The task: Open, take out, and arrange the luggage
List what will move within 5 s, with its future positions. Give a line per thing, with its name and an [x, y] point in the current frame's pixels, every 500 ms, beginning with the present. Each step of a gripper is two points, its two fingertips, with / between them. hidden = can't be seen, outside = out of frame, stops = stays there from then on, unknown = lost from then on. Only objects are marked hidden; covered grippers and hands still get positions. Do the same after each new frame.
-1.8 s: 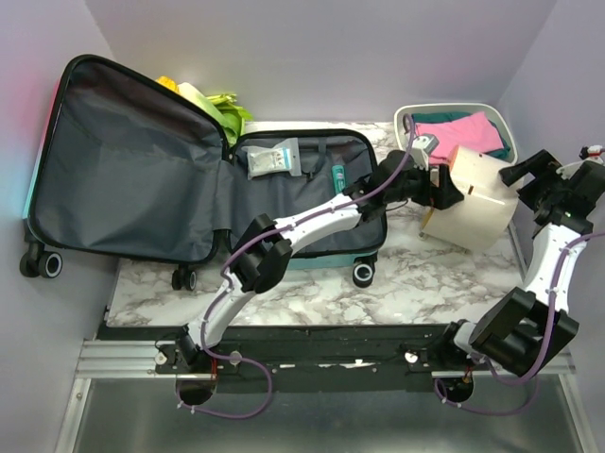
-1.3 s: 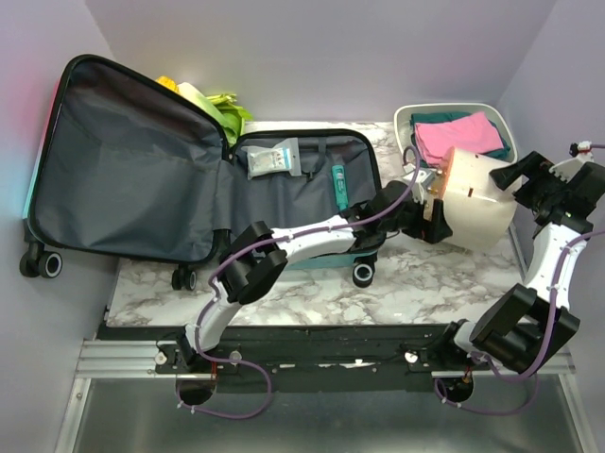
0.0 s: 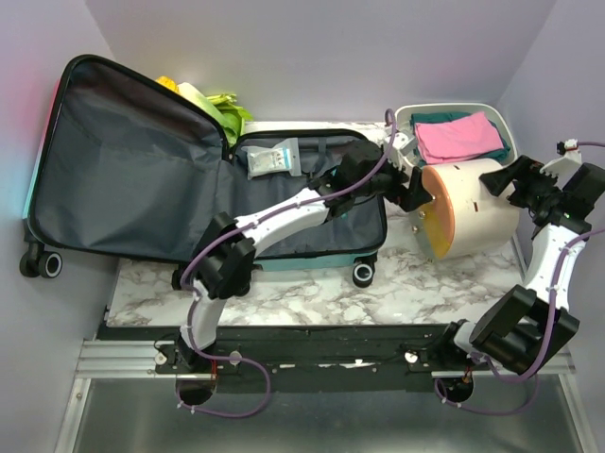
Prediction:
orange drawer: [455, 196] [455, 196] [455, 196] [449, 198] [435, 202] [416, 208] [419, 207] stops
robot's left gripper: [410, 180]/[431, 197] [431, 187]/[441, 199] [430, 194]/[439, 204] [434, 197]/[436, 198] [408, 205]/[410, 207] [383, 212]/[385, 214] [396, 196]/[398, 198] [388, 196]/[398, 207] [357, 179]/[380, 196] [336, 160]/[362, 162] [337, 178]/[363, 178]

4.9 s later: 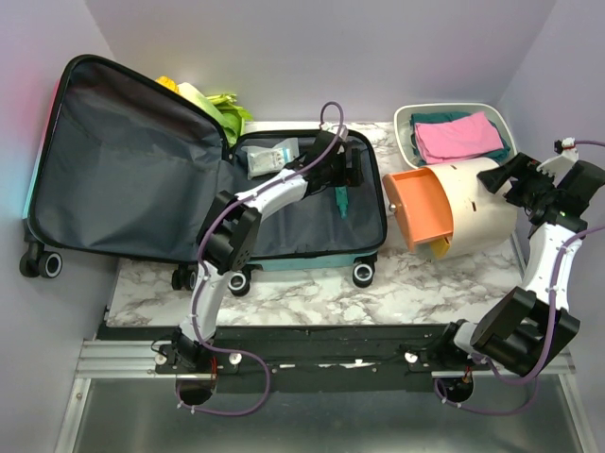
teal tube: [340, 191] [342, 191] [344, 191] [347, 192] [340, 187] [347, 163] [404, 163] [419, 182] [420, 190] [416, 197] [414, 202]
robot's left gripper: [336, 179]/[362, 179] [332, 183]/[358, 181] [337, 187]/[355, 185] [347, 188]/[347, 188] [342, 177]/[344, 177] [337, 148]/[340, 147] [407, 153]/[411, 152] [419, 176]/[424, 175] [421, 182]/[426, 180] [415, 179]/[433, 173] [421, 168]/[456, 168]

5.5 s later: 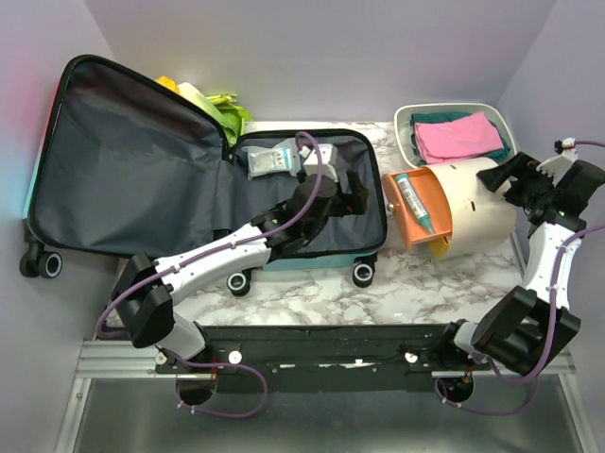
orange drawer: [421, 206] [421, 206] [441, 199] [458, 193] stops
yellow drawer: [451, 211] [451, 211] [452, 209] [453, 207] [453, 207] [453, 207] [453, 207] [453, 207] [453, 207] [449, 207] [431, 211]
robot's left gripper: [334, 190]/[366, 191] [359, 191]/[388, 195] [409, 188]/[439, 194] [406, 208]/[430, 220] [403, 185]/[415, 202] [417, 194]/[426, 207] [420, 198]/[429, 208] [424, 203]/[432, 211] [425, 206]/[432, 213] [427, 210]/[429, 212] [405, 217]/[408, 220]

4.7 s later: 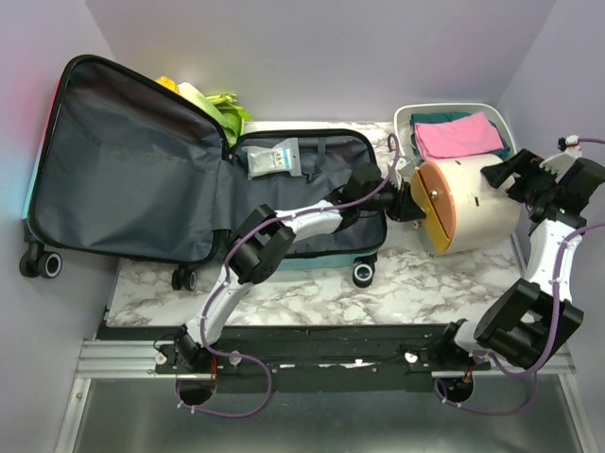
yellow drawer: [446, 208] [421, 213] stops
white plastic packet: [272, 160] [272, 160] [272, 160] [272, 160] [273, 165] [274, 180] [275, 192] [274, 192] [285, 189] [344, 177] [406, 190]
robot's left gripper: [422, 212]/[424, 214] [397, 220]/[399, 223] [384, 215]/[398, 229] [320, 166]/[349, 174] [258, 147]/[284, 143] [263, 165]/[284, 160] [263, 169]/[285, 168] [267, 185]/[292, 186] [280, 192]/[283, 192] [325, 172]/[329, 173] [411, 195]/[415, 197]

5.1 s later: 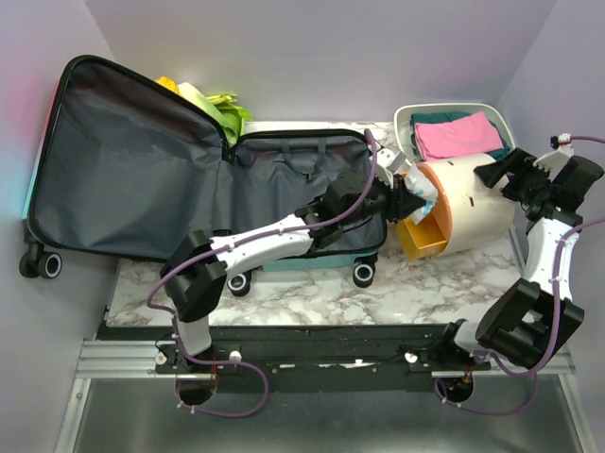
white plastic packet: [419, 193] [418, 195] [418, 203] [419, 212] [421, 218] stops
robot's left gripper: [419, 196]/[423, 198] [422, 199]/[425, 201] [422, 206]/[427, 209] [414, 215]/[427, 227] [395, 198]/[421, 214] [373, 209]/[402, 222] [371, 223]/[398, 237] [385, 208]/[414, 221] [414, 194]/[428, 203] [417, 210]/[424, 214] [417, 213]/[426, 220]

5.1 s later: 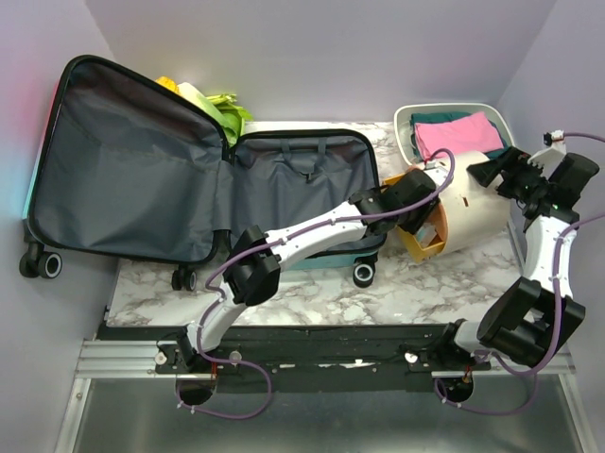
cream round drawer cabinet: [459, 204] [460, 204] [461, 205] [464, 204] [472, 202] stops
orange drawer: [446, 194] [447, 194] [447, 194] [451, 194] stops
yellow drawer: [419, 213] [419, 213] [421, 213] [428, 211] [437, 208] [428, 209] [422, 210] stops
white plastic packet: [421, 221] [421, 220] [422, 219] [429, 217] [437, 214] [428, 215] [422, 216] stops
robot's left gripper: [409, 216]/[418, 223] [395, 209]/[409, 223] [396, 208]/[415, 225] [403, 205]/[426, 226] [417, 205]/[438, 219] [399, 205]/[420, 223] [389, 195]/[410, 214] [373, 201]/[401, 220] [430, 196]/[444, 211] [423, 216]/[430, 224] [427, 218]/[439, 231]
robot's right gripper: [471, 168]/[491, 177] [470, 169]/[490, 178] [471, 169]/[491, 179] [474, 168]/[495, 178] [485, 165]/[507, 176] stops

